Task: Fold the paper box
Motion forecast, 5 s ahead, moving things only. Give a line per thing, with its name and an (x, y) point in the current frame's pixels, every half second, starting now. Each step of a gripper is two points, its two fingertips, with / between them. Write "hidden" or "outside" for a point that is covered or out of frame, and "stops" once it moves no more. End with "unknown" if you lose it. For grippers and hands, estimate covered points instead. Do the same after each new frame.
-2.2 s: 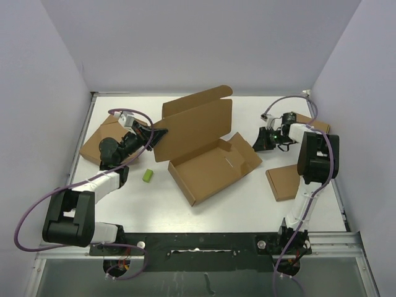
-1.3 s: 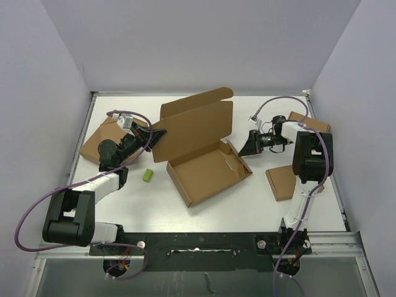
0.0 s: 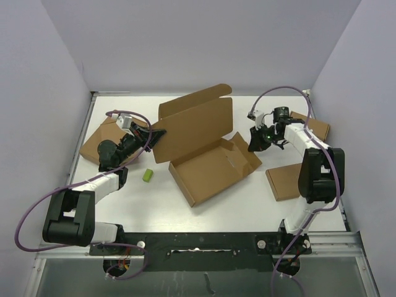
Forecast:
large cardboard box with hinged lid: (203, 147) (204, 137) (202, 141) (202, 144) stops
robot's right gripper: (249, 150)/(249, 149) (240, 140)/(241, 139) (239, 141)/(240, 140) (233, 146)/(235, 143) (233, 148)/(237, 145) (236, 144)/(237, 144) (237, 147)/(237, 147) (242, 147)/(243, 147) (241, 154)/(242, 154) (241, 156)/(245, 155) (242, 151)/(248, 150)

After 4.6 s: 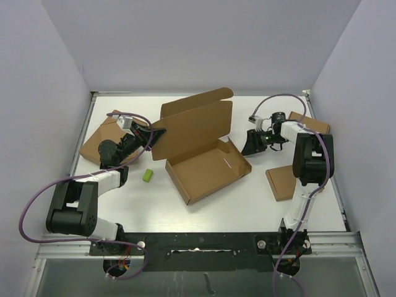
large cardboard box with hinged lid: (199, 146) (200, 146) (200, 146) (203, 144) (205, 142) (207, 141) (203, 147) (202, 157) (196, 161) stops
robot's left gripper: (165, 128)/(165, 128) (165, 128)/(165, 129) (165, 128)/(165, 129) (165, 128)/(165, 129) (171, 129)/(171, 129) (171, 128)/(172, 128) (158, 132)/(166, 131) (148, 133)/(158, 130) (195, 134)/(204, 128) (210, 135)/(218, 126) (214, 136)/(219, 130)
robot's right gripper: (242, 155)/(245, 154) (242, 151)/(248, 148) (242, 154)/(248, 150) (247, 146)/(247, 145) (242, 139)/(243, 138) (242, 143)/(243, 142) (245, 143)/(246, 142) (244, 143)/(244, 142) (240, 145)/(241, 144) (237, 146)/(238, 145) (233, 146)/(234, 145)

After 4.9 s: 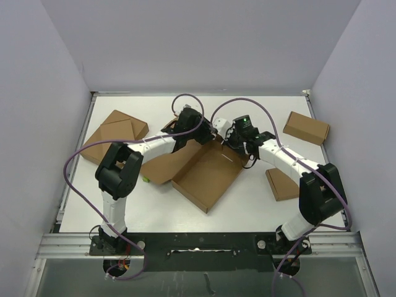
large cardboard box with hinged lid: (194, 161) (194, 161) (194, 161) (195, 161) (195, 161) (195, 161) (195, 161) (196, 158) (200, 155) (214, 147) (215, 147)
robot's left gripper: (214, 136)/(219, 130) (218, 136)/(219, 134) (217, 140)/(218, 139) (214, 146)/(215, 145) (214, 147)/(215, 146) (211, 150)/(214, 146) (199, 147)/(203, 144) (169, 158)/(178, 156) (161, 173)/(171, 171) (153, 177)/(170, 174) (141, 165)/(162, 165)
robot's right gripper: (233, 146)/(234, 145) (233, 146)/(233, 145) (231, 147)/(238, 137) (238, 147)/(248, 143) (229, 152)/(237, 147) (227, 157)/(232, 153) (229, 157)/(233, 154) (232, 152)/(233, 151) (238, 154)/(239, 153) (250, 154)/(253, 153) (253, 145)/(268, 136)

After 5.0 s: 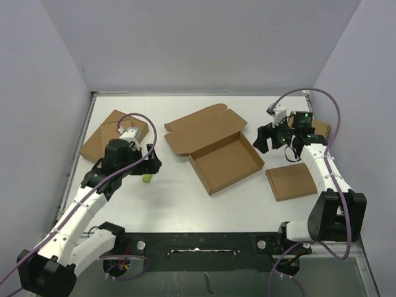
small green block: (147, 176) (147, 176) (147, 176) (147, 176) (147, 176) (147, 176) (147, 176) (147, 176) (155, 174) (174, 167) (211, 160)
robot's left gripper: (140, 163)/(161, 163) (132, 154)/(152, 156) (131, 163)/(150, 165) (130, 163)/(149, 165) (129, 164)/(145, 166) (133, 165)/(146, 169) (140, 173)/(150, 176) (145, 174)/(150, 175) (147, 174)/(151, 175) (165, 160)/(168, 160) (212, 155)/(217, 157)

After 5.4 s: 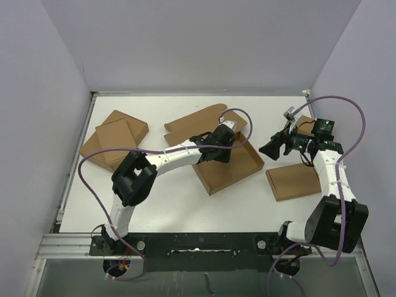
large cardboard box with hinged lid: (215, 147) (215, 147) (215, 147) (215, 147) (215, 147) (214, 148) (212, 153) (209, 158) (207, 163) stops
small green block: hidden (230, 163) (230, 163) (230, 163) (230, 163) (229, 164) (222, 175) (215, 186) (209, 196) stops
robot's left gripper: (224, 157)/(228, 158) (217, 155)/(231, 158) (183, 145)/(198, 148) (166, 154)/(180, 148) (165, 152)/(174, 144) (171, 145)/(172, 144) (168, 142)/(169, 142) (169, 142)/(170, 142) (169, 142)/(170, 142) (168, 141)/(169, 141) (153, 124)/(160, 125)
robot's right gripper: (260, 149)/(271, 138) (260, 149)/(272, 138) (260, 149)/(271, 137) (260, 149)/(271, 138) (260, 149)/(271, 138) (259, 149)/(270, 138) (256, 149)/(267, 142) (256, 140)/(264, 139) (246, 139)/(249, 137) stops

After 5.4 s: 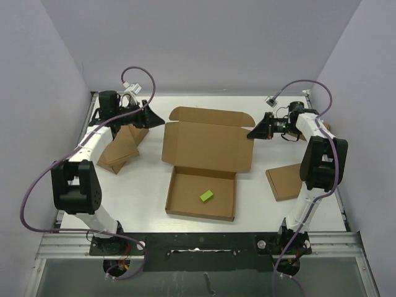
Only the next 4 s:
large cardboard box with hinged lid: (206, 163) (206, 163) (206, 161) (211, 135) (211, 128) (209, 125) (207, 116) (208, 118) (206, 124)
small green block: (207, 196) (207, 196) (207, 195) (216, 165) (214, 156) (210, 152) (210, 141) (211, 142) (205, 146)
robot's left gripper: (157, 121)/(164, 121) (169, 127)/(172, 127) (171, 128)/(172, 128) (175, 110)/(176, 110) (178, 103)/(179, 103) (178, 101)/(179, 101) (174, 94)/(175, 94) (176, 100)/(177, 100) (178, 105)/(179, 105)
robot's right gripper: (247, 136)/(247, 136) (246, 136)/(246, 136) (245, 134)/(245, 134) (240, 104)/(241, 103) (237, 98)/(238, 97) (235, 99)/(236, 99) (231, 89)/(233, 88) (232, 93)/(233, 92) (234, 103)/(236, 102)

